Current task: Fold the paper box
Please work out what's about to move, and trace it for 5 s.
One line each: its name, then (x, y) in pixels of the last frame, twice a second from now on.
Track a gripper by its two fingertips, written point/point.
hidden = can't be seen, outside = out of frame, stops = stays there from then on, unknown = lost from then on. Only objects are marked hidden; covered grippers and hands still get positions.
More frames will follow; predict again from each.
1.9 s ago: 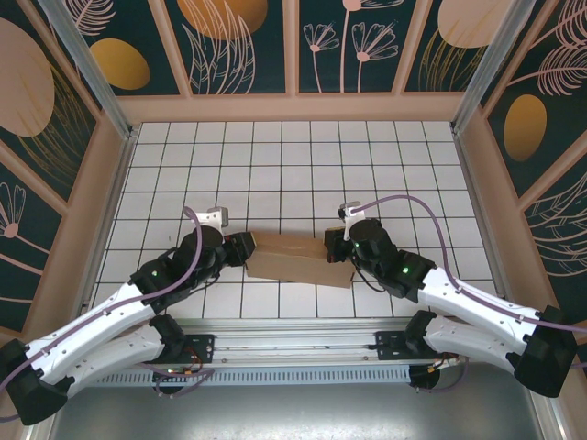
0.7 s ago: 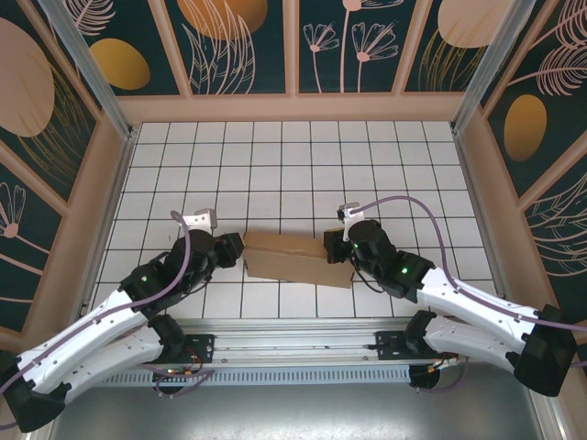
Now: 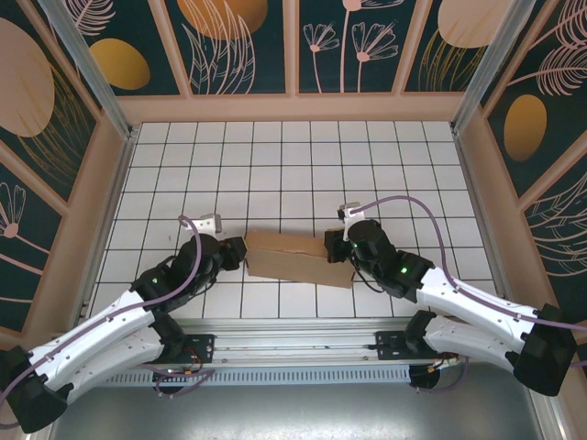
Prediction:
robot's right gripper: (327, 233)/(328, 232) (325, 231)/(334, 229) (347, 223)/(360, 223) (351, 242)/(362, 243) (352, 244)/(361, 246) (355, 245)/(366, 247) (356, 252)/(364, 254) (354, 249)/(356, 250) (347, 243)/(360, 244) (313, 241)/(330, 216) (309, 251)/(316, 224)

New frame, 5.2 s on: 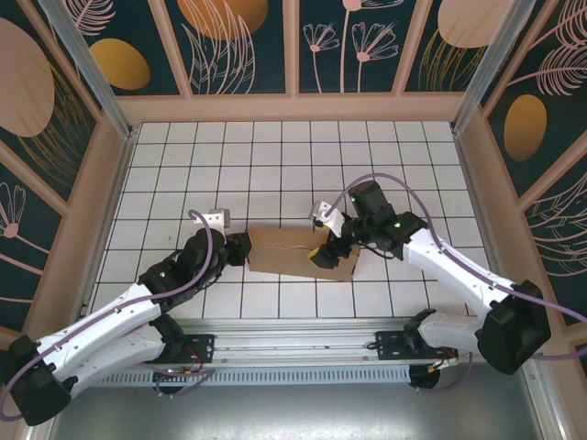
brown cardboard box: (303, 253) (302, 254) (295, 226) (297, 244) (298, 241) (300, 234) (301, 221) (301, 212) stops
robot's left gripper: (240, 236)/(247, 235) (239, 236)/(247, 235) (217, 213)/(238, 211) (228, 213)/(252, 213) (231, 221)/(255, 221) (246, 241)/(261, 239) (251, 226)/(263, 224) (244, 217)/(265, 213) (217, 183)/(250, 179) (164, 200)/(200, 199) (146, 203)/(179, 195)
robot's right gripper: (309, 255)/(316, 229) (308, 252)/(310, 243) (307, 237)/(310, 226) (298, 262)/(307, 235) (332, 223)/(345, 222) (339, 253)/(350, 258) (343, 216)/(350, 220) (338, 207)/(351, 215) (329, 184)/(361, 185) (363, 198)/(398, 191) (403, 202)/(436, 208)

